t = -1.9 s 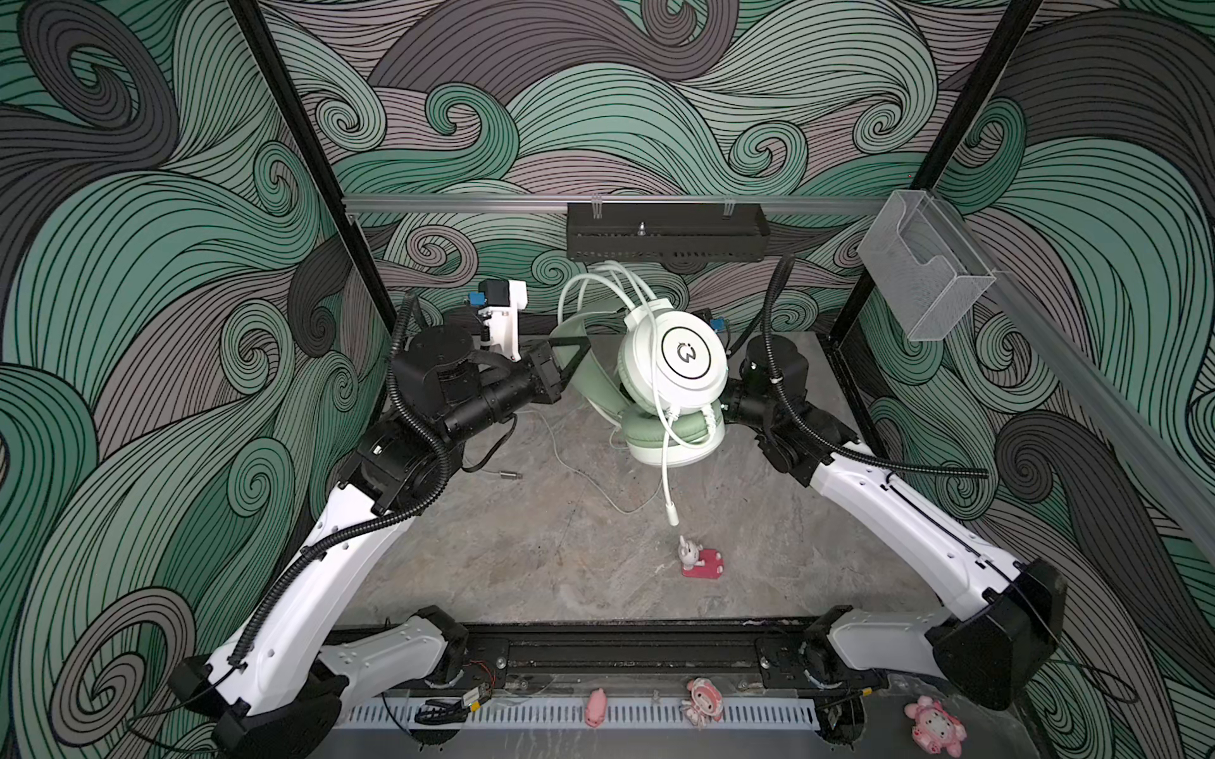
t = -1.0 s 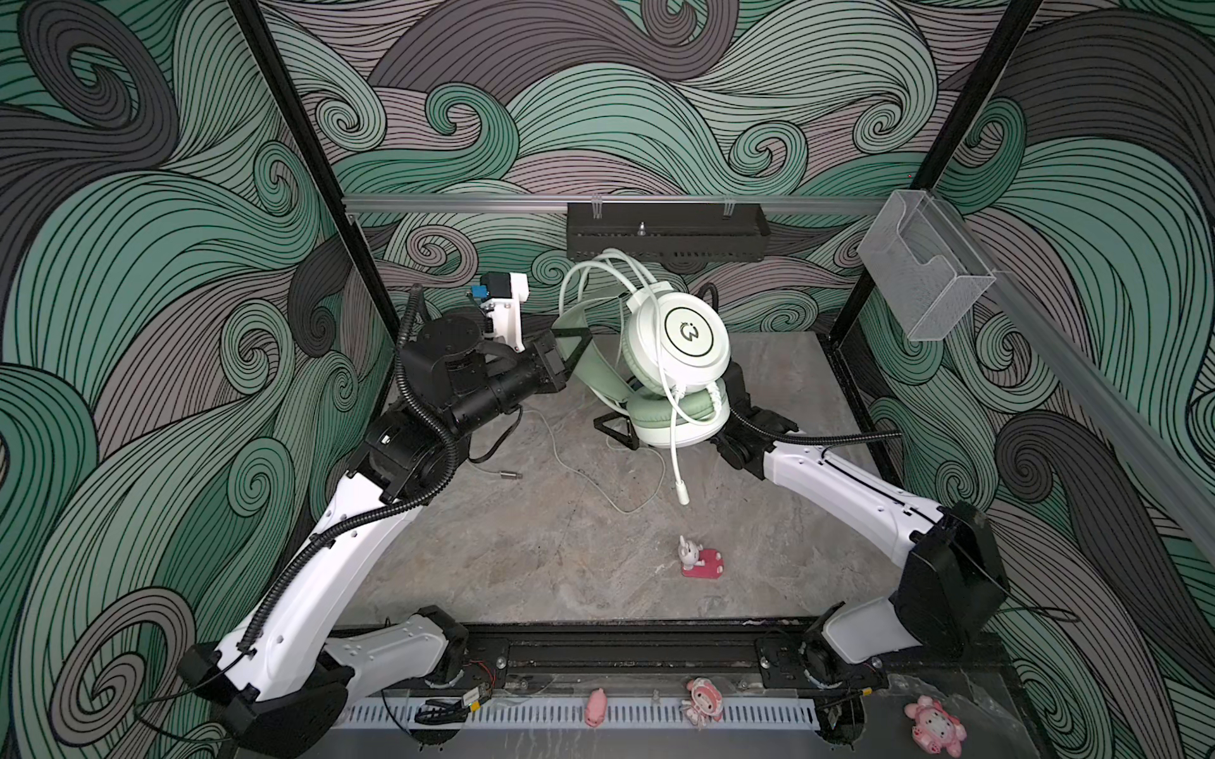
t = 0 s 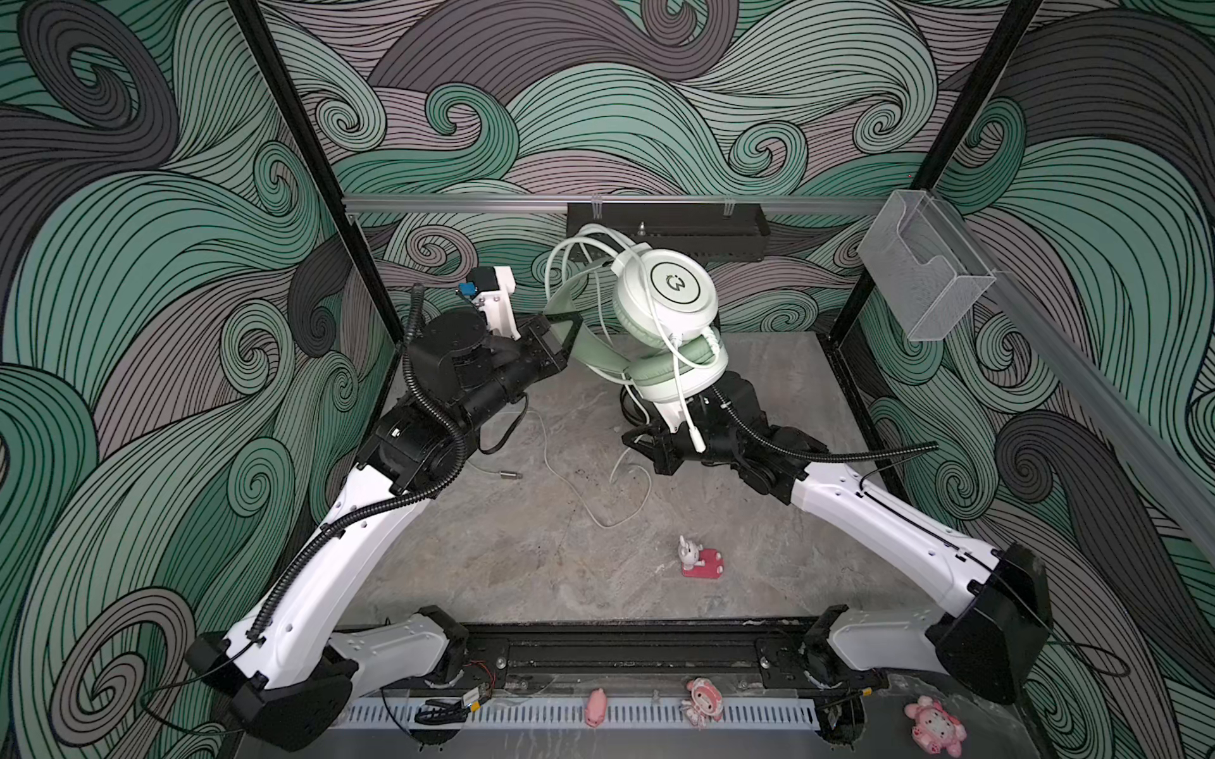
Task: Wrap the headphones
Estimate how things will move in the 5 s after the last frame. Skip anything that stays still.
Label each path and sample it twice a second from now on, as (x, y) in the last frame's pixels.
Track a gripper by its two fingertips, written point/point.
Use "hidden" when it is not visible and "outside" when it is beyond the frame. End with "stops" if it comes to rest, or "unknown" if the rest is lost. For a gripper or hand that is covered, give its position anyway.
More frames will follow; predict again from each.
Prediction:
mint green wired headphones: (640, 319) (629, 324) (617, 329) (604, 351) (592, 384) (593, 406) (598, 421) (600, 423) (602, 436) (614, 422) (627, 404)
robot's left gripper: (577, 318)/(579, 317) (544, 305)/(545, 304) (538, 319)/(540, 317) (529, 352)/(531, 352) (520, 369)/(522, 369) (535, 378)/(537, 379) (544, 386)/(547, 387) (533, 386)/(535, 387) (535, 393)/(538, 394) (539, 380)/(542, 381) (555, 366)/(557, 366)
robot's right gripper: (623, 440)/(624, 439) (628, 477)/(629, 476) (618, 507)/(619, 505) (625, 454)/(626, 451) (635, 425)/(635, 423) (603, 415)/(604, 412) (593, 424)/(593, 422) (664, 407)/(665, 404) (684, 366)/(688, 361) (690, 351)/(697, 345) (661, 372)/(677, 360)

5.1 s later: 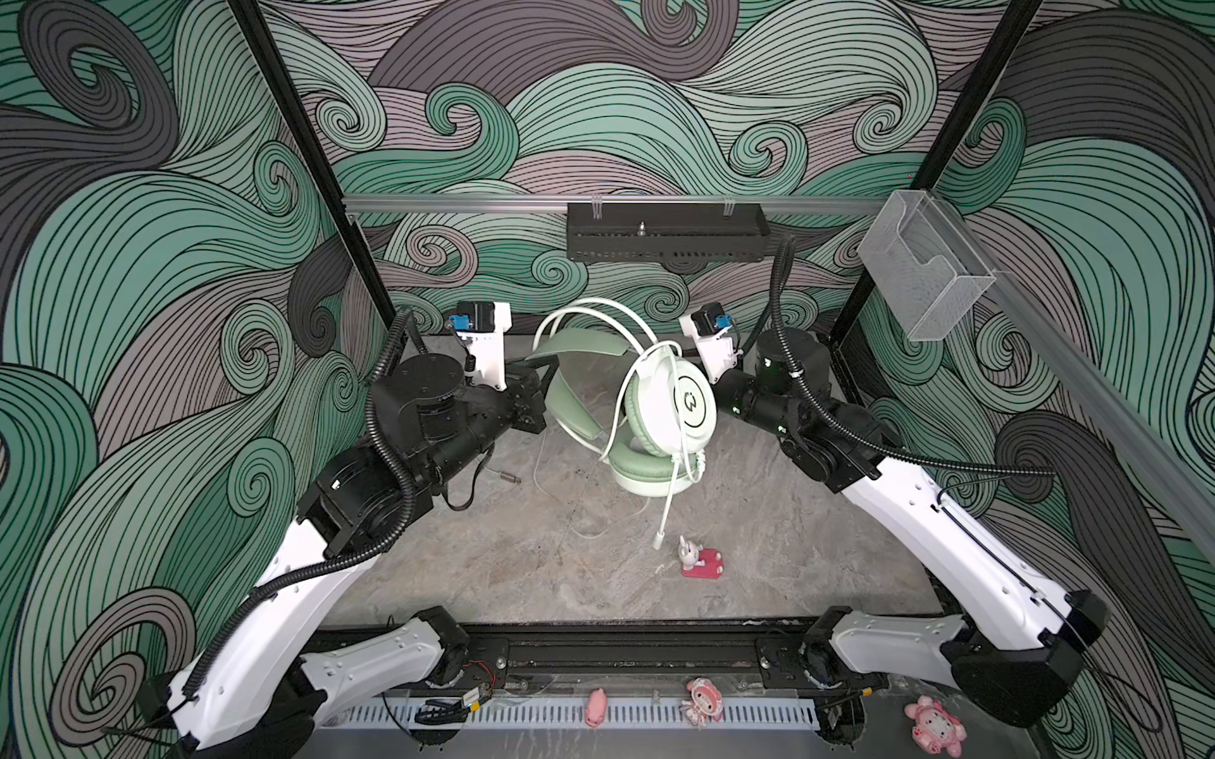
mint green wired headphones: (630, 398) (630, 357) (638, 342) (640, 334) (607, 288) (582, 273) (579, 292) (581, 315) (584, 337) (578, 357) (578, 378)
robot's left gripper: (555, 360)/(557, 360) (546, 324)/(548, 323) (556, 317)/(558, 317) (559, 316)/(562, 315) (526, 299)/(528, 298) (511, 299)/(513, 297) (506, 314)/(508, 312) (492, 329)/(494, 328) (509, 335)/(512, 334) (511, 353)/(513, 353) (492, 348)/(494, 348)
robot's right gripper: (651, 372)/(672, 357) (674, 406)/(702, 381) (641, 432)/(659, 409) (624, 425)/(630, 419) (621, 452)/(622, 451) (602, 482)/(603, 480) (595, 477)/(596, 475) (590, 467)/(591, 465) (578, 457)/(579, 455) (579, 441)/(580, 439) (605, 438)/(606, 436)

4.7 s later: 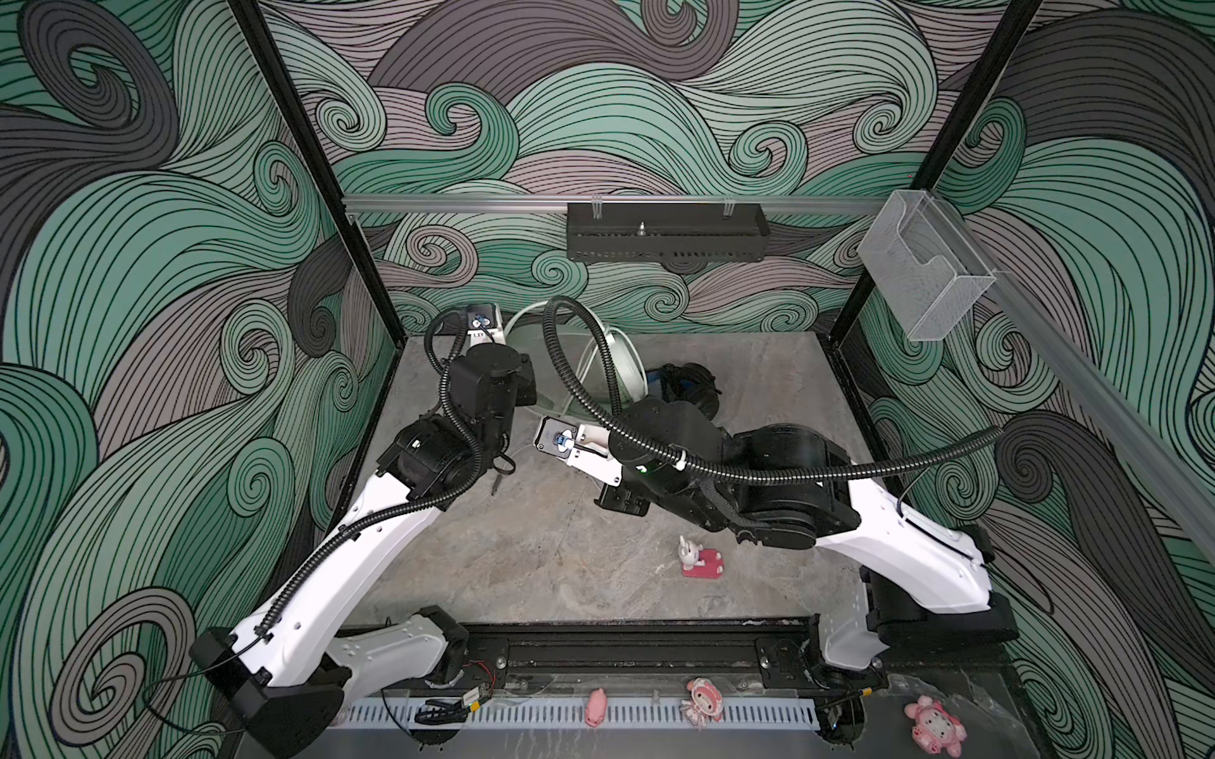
mint green wired headphones: (575, 364) (580, 386) (585, 409) (590, 431) (586, 428) (586, 424) (594, 411) (606, 386) (623, 347) (630, 328) (633, 308)
robot's left gripper: (502, 351)/(505, 351) (494, 342)/(497, 343) (528, 354)/(531, 354) (537, 379)/(540, 380) (520, 386)/(522, 387) (519, 376)/(522, 377) (525, 372)/(528, 373) (519, 333)/(521, 334) (539, 298)/(541, 298) (537, 281)/(540, 281) (544, 280)/(546, 279)
robot's right gripper: (586, 440)/(587, 438) (620, 433)/(621, 430) (612, 389)/(612, 386) (574, 396)/(575, 393) (621, 383)/(622, 381) (654, 363)/(656, 360) (686, 349)/(695, 341) (661, 357)/(674, 347) (620, 376)/(641, 356) (600, 390)/(612, 382) (602, 397)/(603, 397)

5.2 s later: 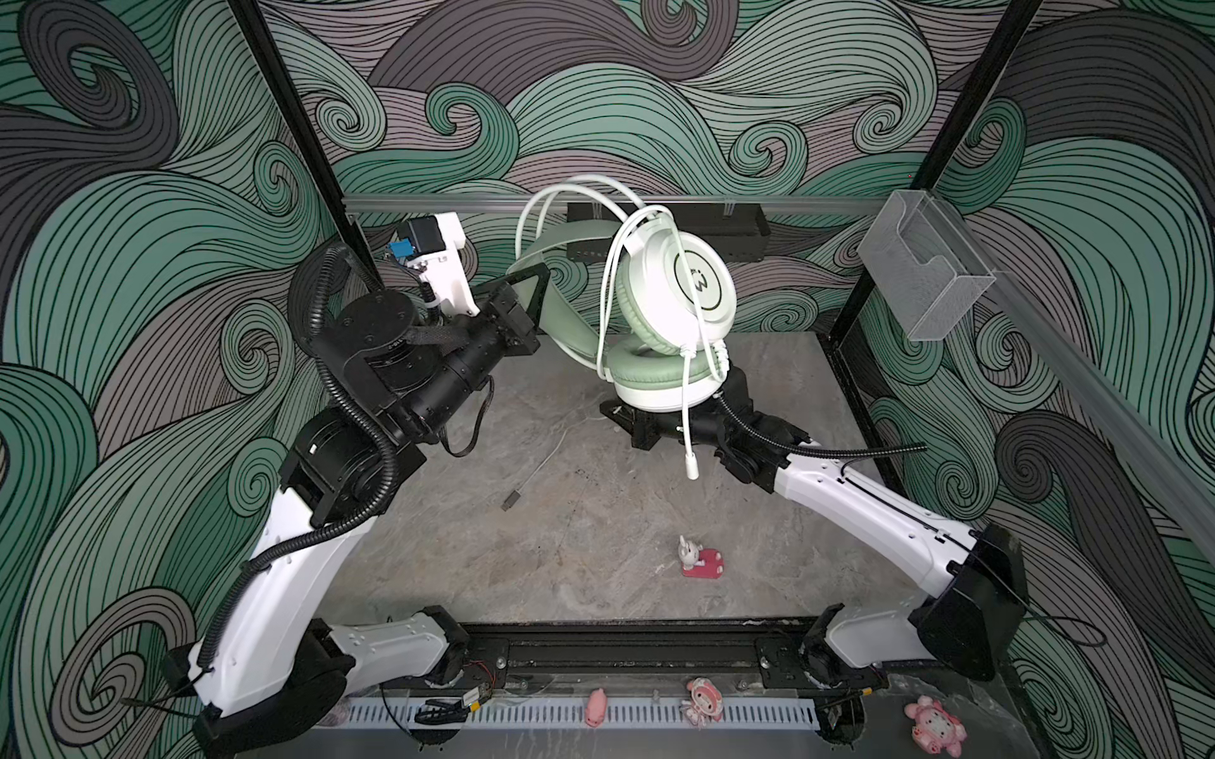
mint green wired headphones: (634, 300) (615, 252) (589, 239) (566, 245) (583, 266) (609, 326) (607, 347) (612, 365) (614, 381) (611, 387) (604, 394)
robot's left gripper: (543, 270)/(546, 269) (525, 250)/(527, 248) (509, 264)/(511, 262) (491, 273)/(492, 271) (510, 286)/(512, 284) (544, 309)/(547, 309) (541, 301)/(544, 302) (558, 317)/(560, 318) (571, 334)/(573, 335) (555, 335)/(558, 336) (543, 336)/(545, 338)
robot's right gripper: (601, 408)/(602, 408) (589, 439)/(589, 438) (597, 444)/(598, 442) (599, 453)/(600, 451) (603, 435)/(604, 434) (620, 422)/(621, 420) (648, 430)/(649, 429) (626, 404)/(627, 402) (614, 413)/(615, 411) (649, 390)/(650, 388) (653, 375)/(654, 373)

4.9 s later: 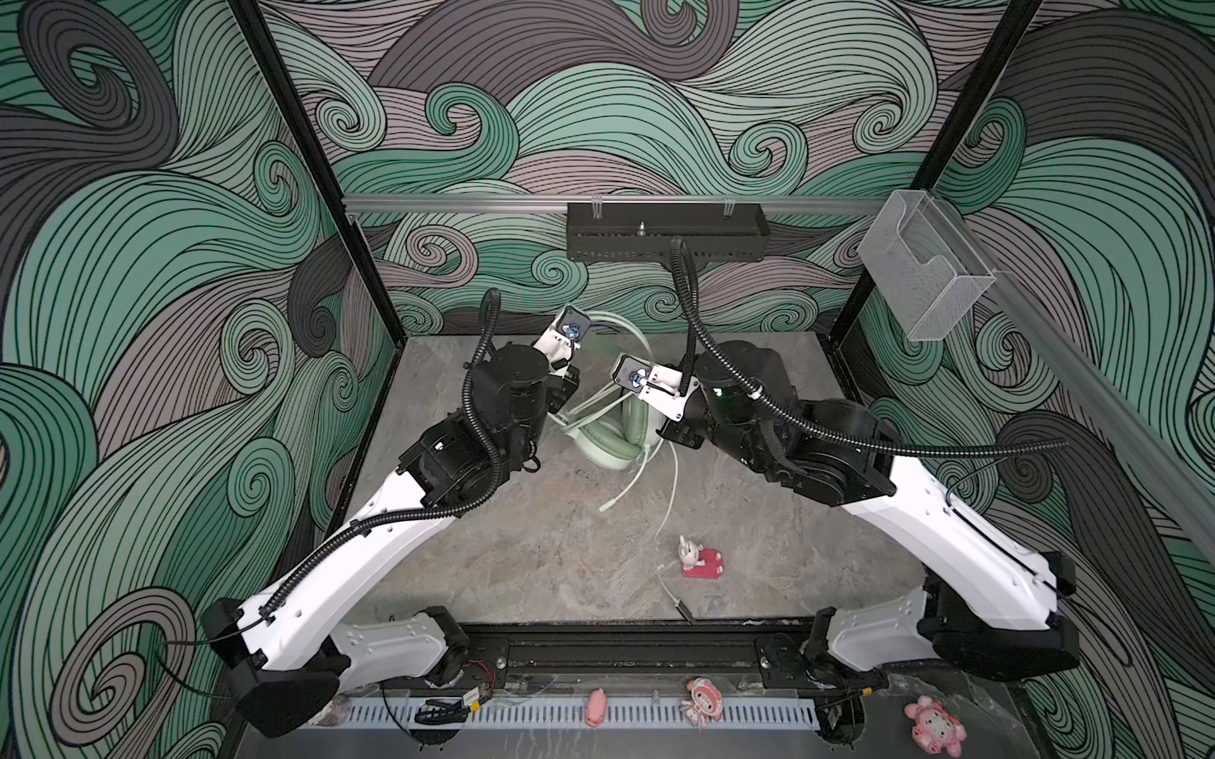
mint green wired headphones: (607, 393) (590, 401) (579, 403) (587, 399) (587, 372) (601, 342) (630, 324) (643, 319) (644, 312) (642, 306) (641, 301)
robot's left gripper: (545, 336)/(548, 338) (528, 339)/(531, 340) (511, 348)/(514, 349) (513, 344)/(516, 345) (499, 320)/(502, 320) (506, 290)/(509, 290) (534, 271)/(537, 271) (548, 270)/(551, 270) (545, 264)/(548, 264) stops
robot's right gripper: (655, 375)/(655, 373) (654, 362)/(657, 358) (665, 344)/(669, 338) (686, 339)/(692, 333) (669, 373)/(698, 346) (642, 420)/(670, 382) (655, 410)/(687, 386) (646, 415)/(670, 392) (637, 395)/(656, 378) (635, 410)/(649, 397) (634, 427)/(647, 416)

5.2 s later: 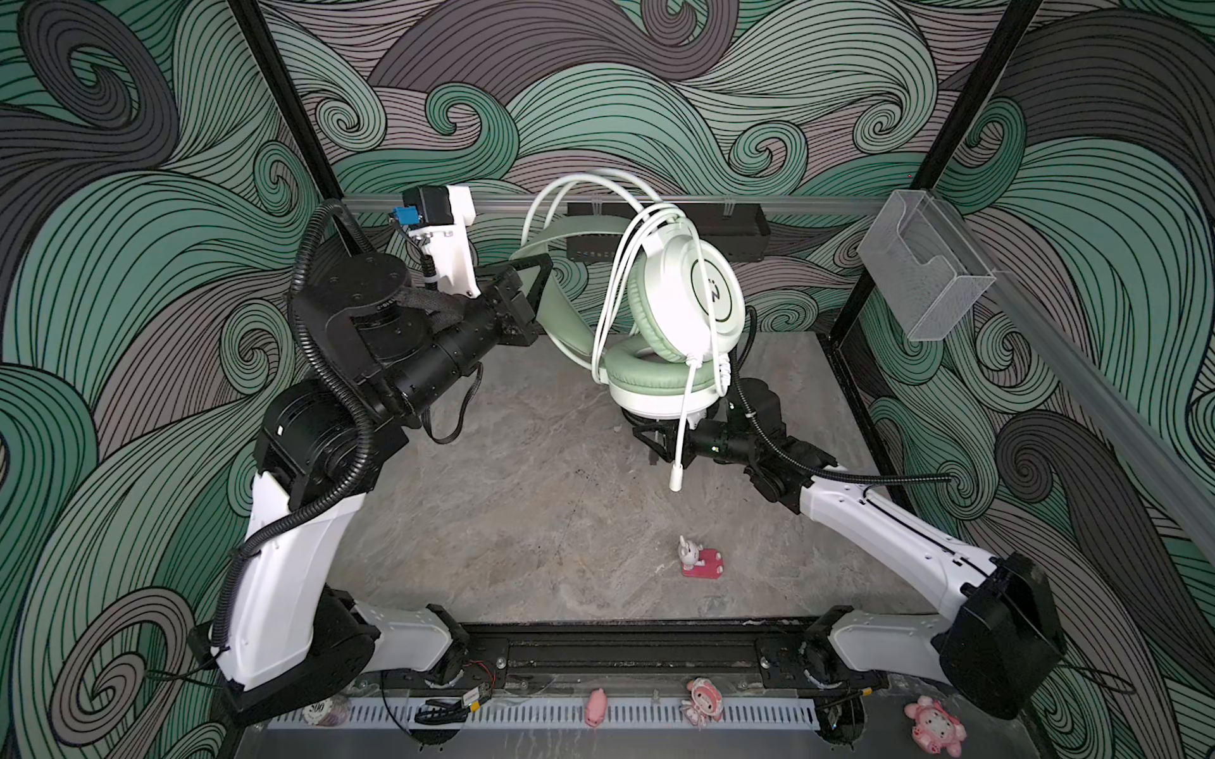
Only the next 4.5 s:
mint green wired headphones: (640, 300) (638, 300) (638, 298) (633, 287) (620, 264) (607, 241) (589, 258) (592, 311) (577, 378) (584, 414)
robot's left gripper: (545, 261)/(548, 260) (546, 263)/(549, 262) (544, 261)/(547, 260) (543, 261)/(546, 261) (523, 253)/(525, 252) (528, 262)/(530, 260) (513, 282)/(515, 280) (518, 313)/(520, 312) (514, 361)/(516, 361) (522, 385)/(525, 385)
robot's right gripper: (634, 431)/(645, 421) (640, 444)/(648, 437) (645, 452)/(651, 446) (649, 456)/(651, 454) (654, 462)/(657, 460) (636, 473)/(638, 470) (626, 489)/(628, 486) (580, 477)/(582, 473) (585, 451)/(587, 446) (656, 387)/(659, 383)

